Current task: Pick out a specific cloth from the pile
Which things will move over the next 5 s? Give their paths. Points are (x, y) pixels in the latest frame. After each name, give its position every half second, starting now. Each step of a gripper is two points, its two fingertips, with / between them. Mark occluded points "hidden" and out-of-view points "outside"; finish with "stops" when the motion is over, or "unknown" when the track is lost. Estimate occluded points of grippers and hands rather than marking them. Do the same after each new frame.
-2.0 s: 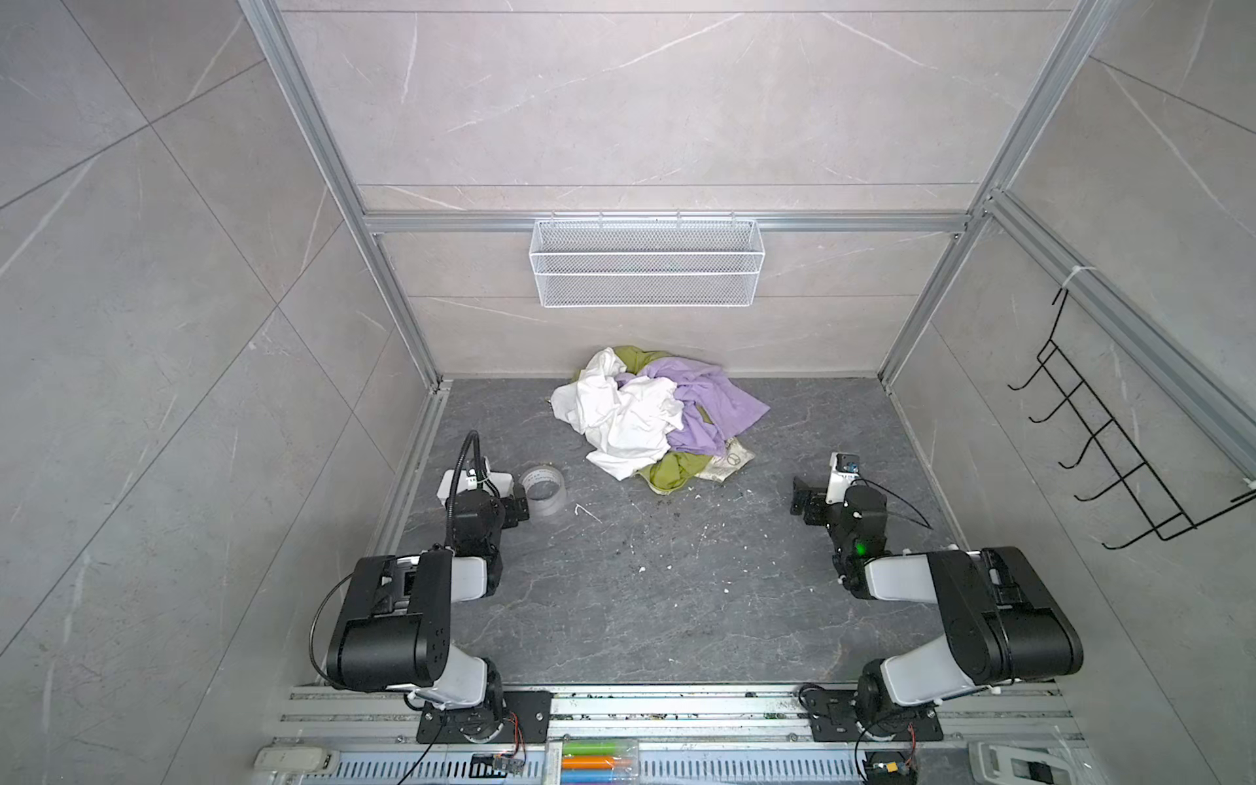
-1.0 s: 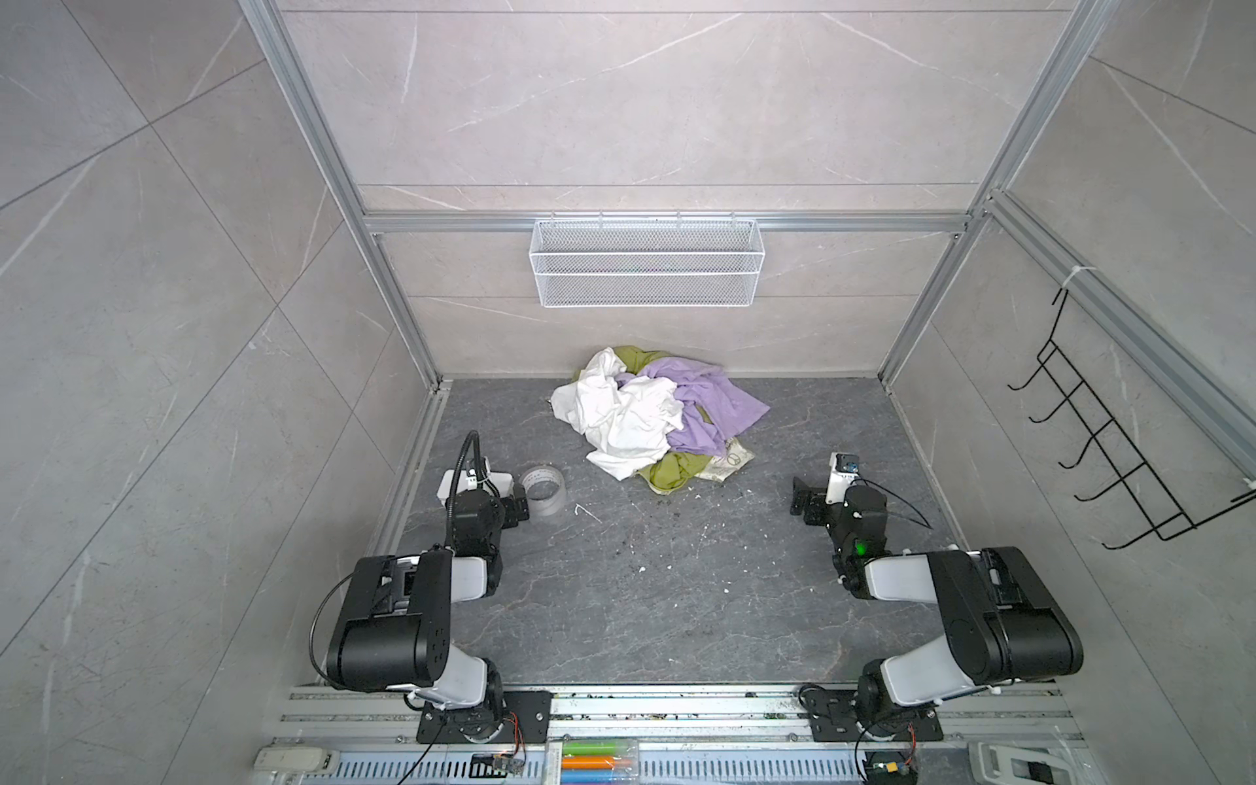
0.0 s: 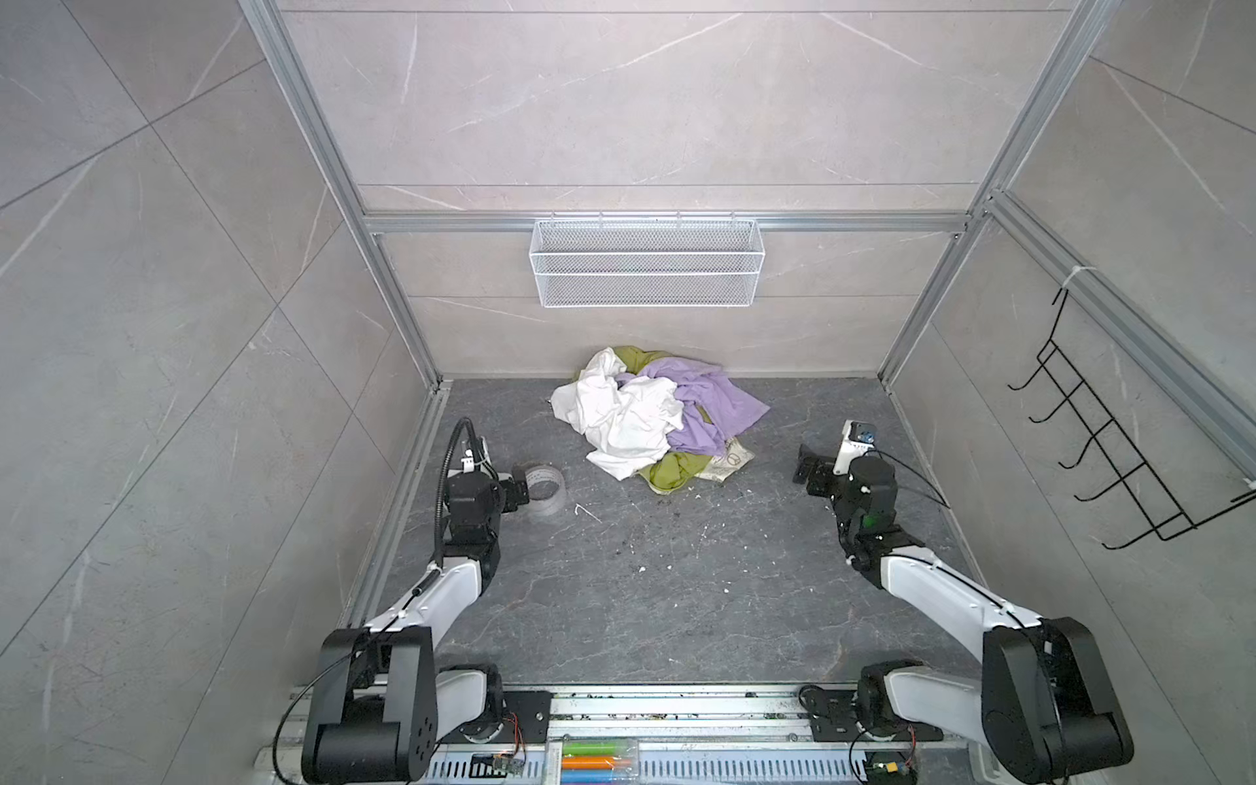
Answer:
robot's left gripper: (463, 474)/(513, 466) (488, 449)/(534, 436) (537, 420)/(576, 410) (562, 414)/(596, 404) stops
robot's right gripper: (802, 447)/(852, 454) (762, 427)/(799, 444) (725, 392)/(755, 411) (706, 383)/(734, 399) (694, 383)/(715, 391) (696, 382)/(708, 387) (699, 385)/(705, 387) (701, 382)/(706, 384) (702, 379)/(707, 381) (701, 373)/(706, 375) (699, 368)/(704, 369)

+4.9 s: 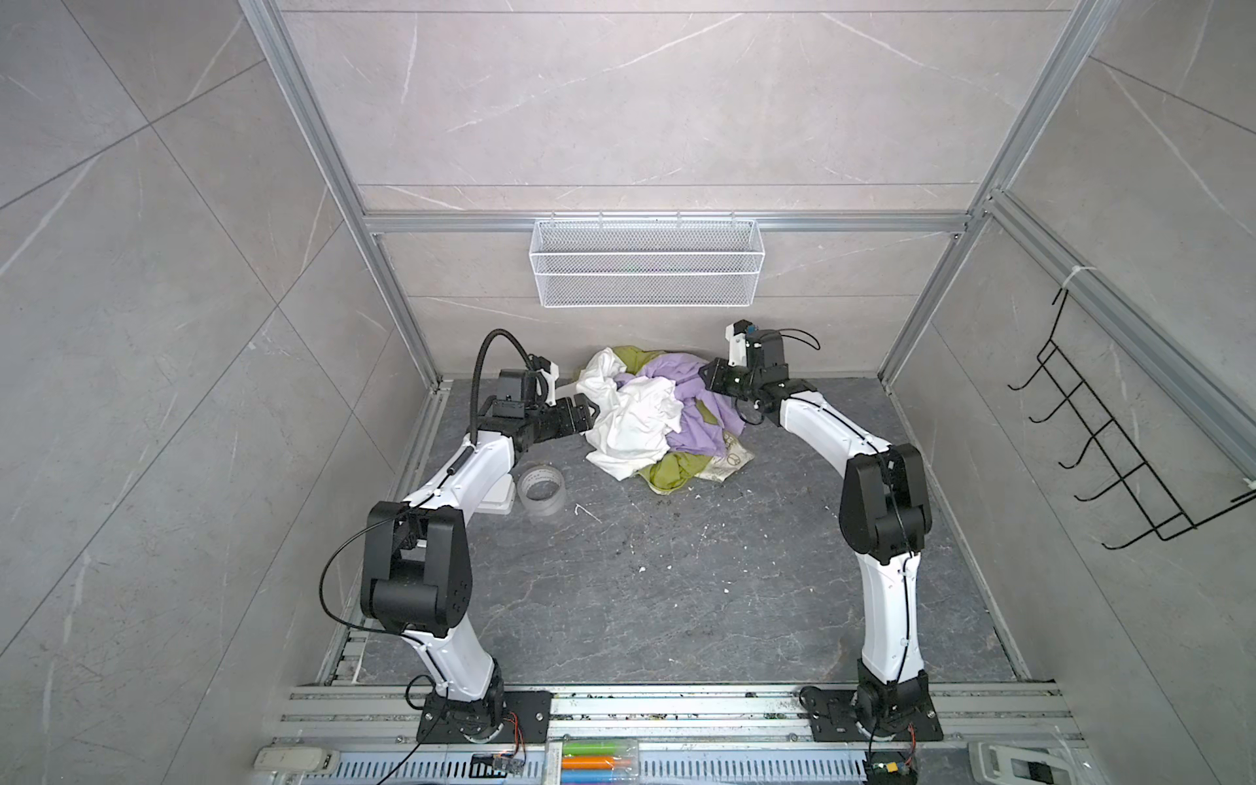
purple cloth: (693, 402) (691, 404) (691, 404) (691, 404) (692, 404) (693, 400) (694, 396) (694, 392) (693, 387) (695, 383) (702, 377)
robot's right gripper: (699, 370)/(704, 371) (698, 362)/(702, 363) (706, 362)/(723, 367) (696, 365)/(717, 372) (696, 375)/(700, 376) (700, 373)/(702, 373) (703, 358)/(705, 359) (703, 350)/(705, 351) (707, 336)/(709, 336) (716, 319)/(719, 320) (730, 304)/(732, 305)

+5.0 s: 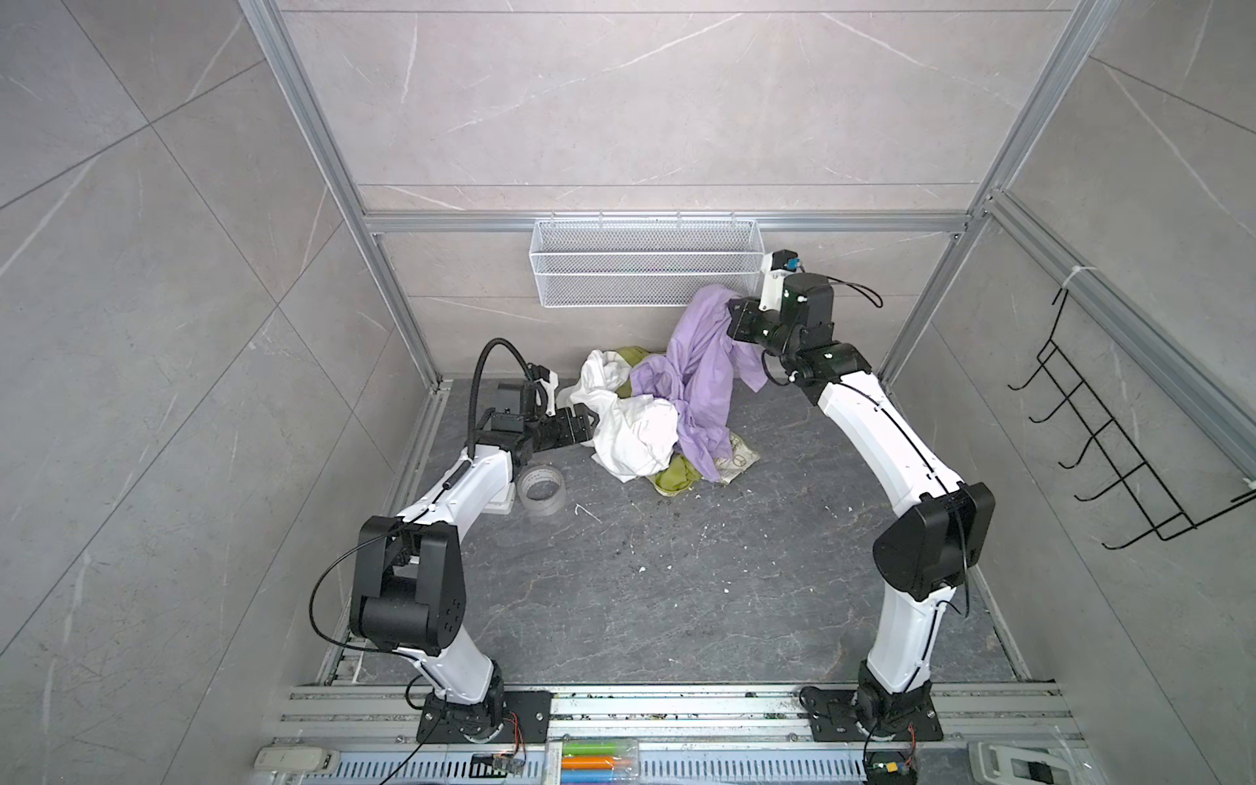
purple cloth: (703, 377) (716, 375) (727, 379) (738, 382) (743, 381) (746, 377) (741, 375) (739, 374) (739, 375) stops
robot's left gripper: (565, 427)/(599, 419) (566, 428)/(600, 420) (568, 429)/(603, 421) (571, 432)/(605, 424) (597, 432)/(632, 436) (638, 433)/(671, 449) (676, 430)/(707, 461) (693, 411)/(724, 449) (714, 413)/(746, 452) (727, 414)/(753, 445) (738, 428)/(740, 430)
robot's right gripper: (731, 303)/(734, 304) (753, 298)/(756, 298) (765, 287)/(768, 288) (773, 277)/(776, 278) (781, 267)/(784, 267) (791, 251)/(794, 252) (777, 251)/(779, 251) (767, 253)/(769, 253) (762, 251)/(764, 251) (759, 252)/(761, 252) (754, 258)/(756, 258)

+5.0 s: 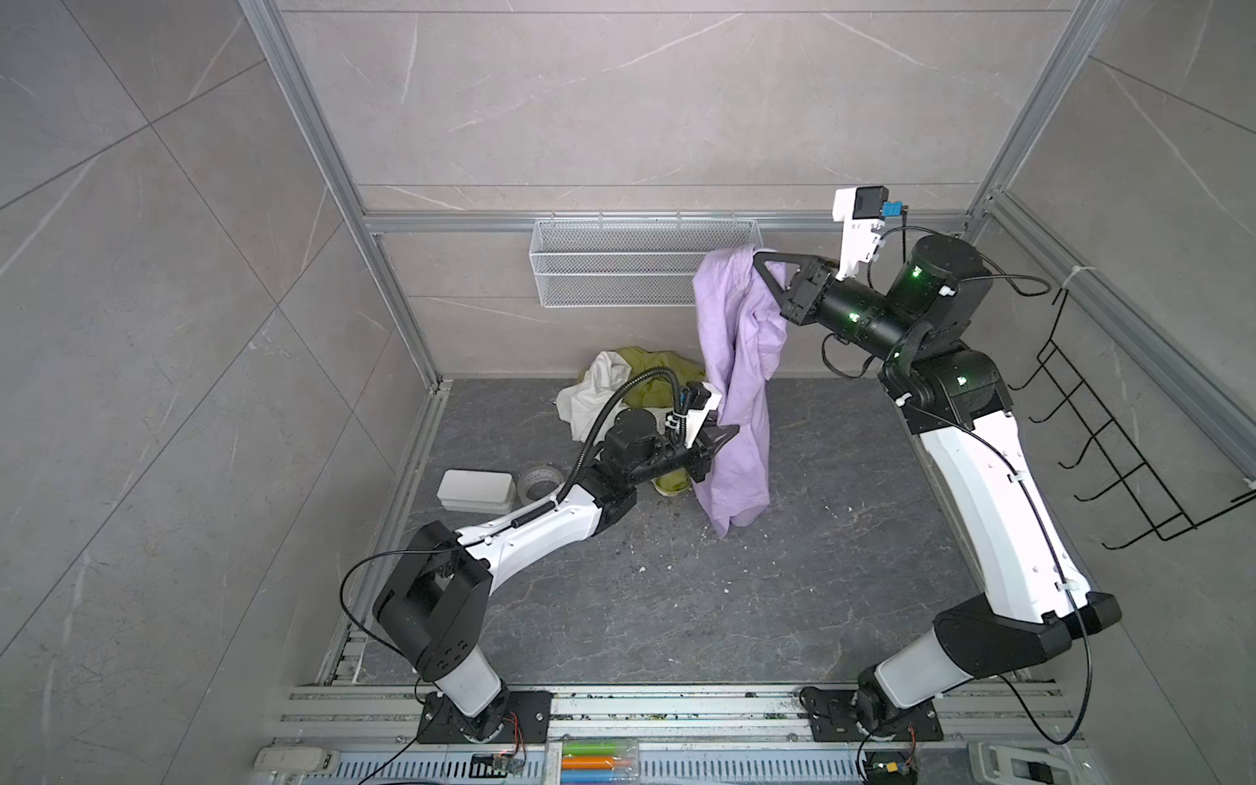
purple cloth: (738, 385) (739, 385) (751, 383) (762, 389) (745, 430) (705, 489) (690, 531) (691, 560) (687, 585) (685, 596) (685, 598)
robot's left gripper: (737, 427)/(740, 430) (735, 430)/(736, 431) (745, 435)/(746, 437) (754, 452)/(756, 455) (738, 492)/(739, 495) (697, 519)/(699, 522) (665, 543)/(666, 545) (646, 555)/(648, 557) (628, 569)/(630, 571) (620, 577)/(622, 578) (611, 595)/(613, 596)
robot's right gripper: (755, 258)/(757, 258) (756, 257)/(758, 258) (774, 244)/(776, 244) (803, 244)/(805, 243) (791, 309)/(792, 309) (734, 400)/(736, 400) (718, 450)/(720, 450) (737, 489)/(739, 489) (738, 534)/(740, 534) (736, 560)/(738, 561) (742, 575)/(744, 575)

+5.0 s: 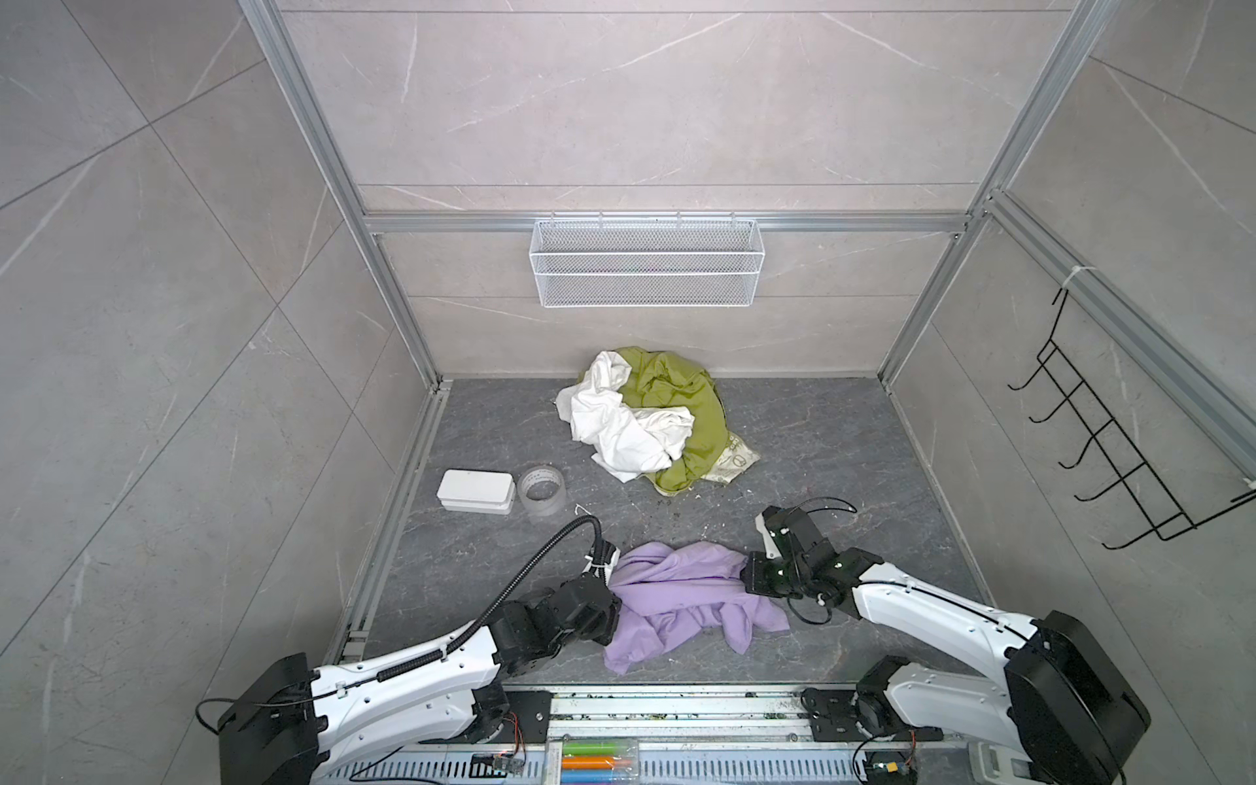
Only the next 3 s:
robot's left gripper: (611, 595)/(613, 596) (604, 596)/(612, 599) (579, 558)/(619, 572) (537, 526)/(591, 543) (487, 510)/(536, 510) (467, 500)/(514, 492) (466, 501)/(512, 493)
robot's right gripper: (742, 576)/(745, 576) (740, 575)/(755, 578) (756, 523)/(792, 528) (782, 509)/(828, 503) (807, 484)/(859, 484) stops

